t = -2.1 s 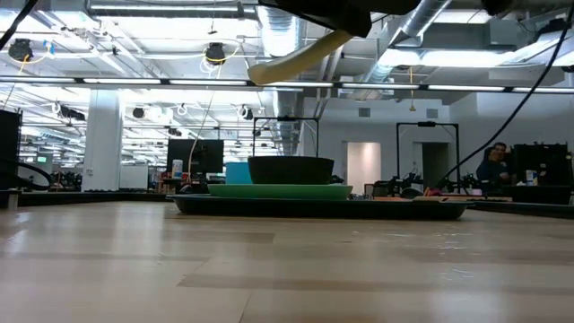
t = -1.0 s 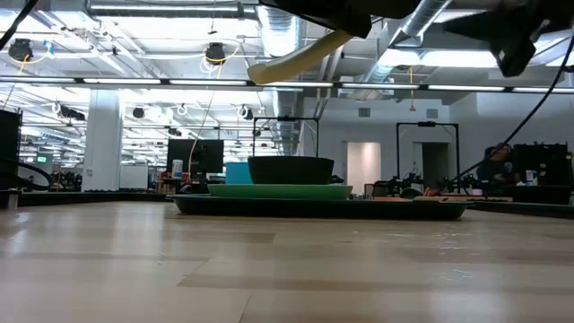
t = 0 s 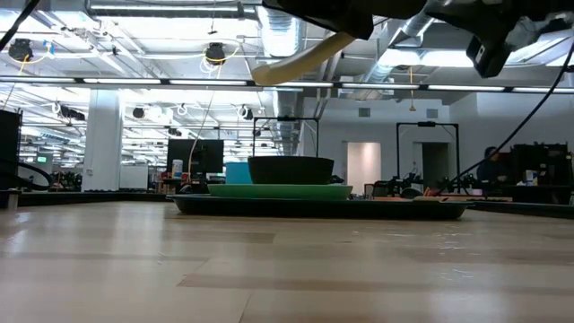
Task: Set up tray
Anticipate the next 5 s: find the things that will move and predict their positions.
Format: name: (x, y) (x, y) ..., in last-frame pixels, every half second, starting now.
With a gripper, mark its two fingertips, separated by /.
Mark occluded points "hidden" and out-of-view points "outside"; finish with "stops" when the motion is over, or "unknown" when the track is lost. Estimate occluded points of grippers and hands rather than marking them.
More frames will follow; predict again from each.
knife with cream handle: (337, 44) (346, 51) (355, 57) (356, 65) (357, 72) (358, 79) (385, 93) (412, 107) (419, 109) (422, 108) (424, 107)
robot's left gripper: (357, 31)/(364, 32) (369, 53)/(375, 54) (368, 48)/(375, 50) (367, 45)/(374, 46) (367, 45)/(374, 46) (369, 57)/(380, 58) (370, 64)/(400, 67) (370, 44)/(400, 50) outside outside outside
robot's right gripper: outside/(426, 11) outside/(418, 18) outside/(418, 16) (420, 4)/(416, 23) (419, 11)/(418, 16) (421, 9)/(421, 10) outside (448, 26)/(448, 26) (429, 34)/(429, 34) (402, 45)/(402, 45) (402, 56)/(402, 56)

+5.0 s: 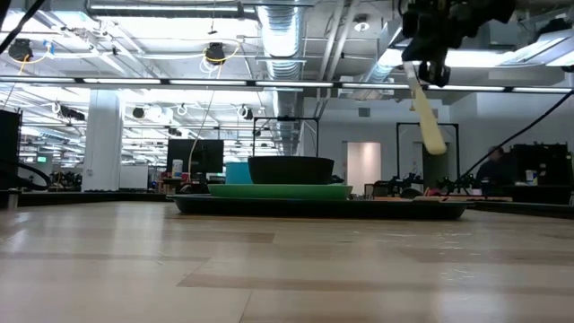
knife with cream handle: (424, 107) (417, 124) (415, 146) (418, 171) (414, 186) (414, 187) (413, 189) (417, 193) (425, 199) stops
robot's left gripper: outside outside outside outside outside outside outside outside outside outside (227, 50)/(226, 36)
robot's right gripper: (402, 56)/(402, 56) (399, 71)/(399, 71) (382, 107)/(382, 107) (384, 140)/(384, 140) (388, 167)/(388, 167) (382, 170)/(382, 170) (382, 177)/(382, 177) (379, 180)/(379, 180) (375, 180)/(378, 186) (371, 158)/(375, 163) (375, 71)/(375, 78)

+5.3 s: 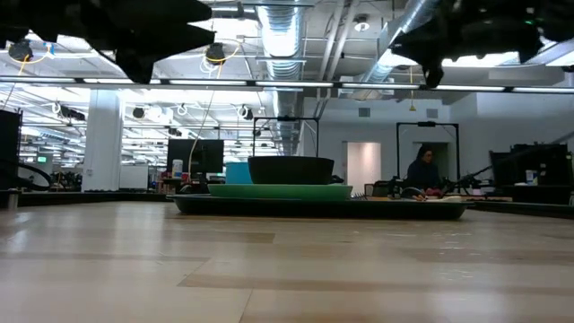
robot's left gripper: (216, 37)/(215, 18) outside (156, 37)/(149, 23) (142, 83)/(132, 74) (139, 86)/(128, 78) stops
robot's right gripper: (393, 43)/(391, 51) (411, 47)/(408, 55) (443, 56)/(436, 63) (445, 79)/(439, 84) (443, 87)/(437, 92) stops

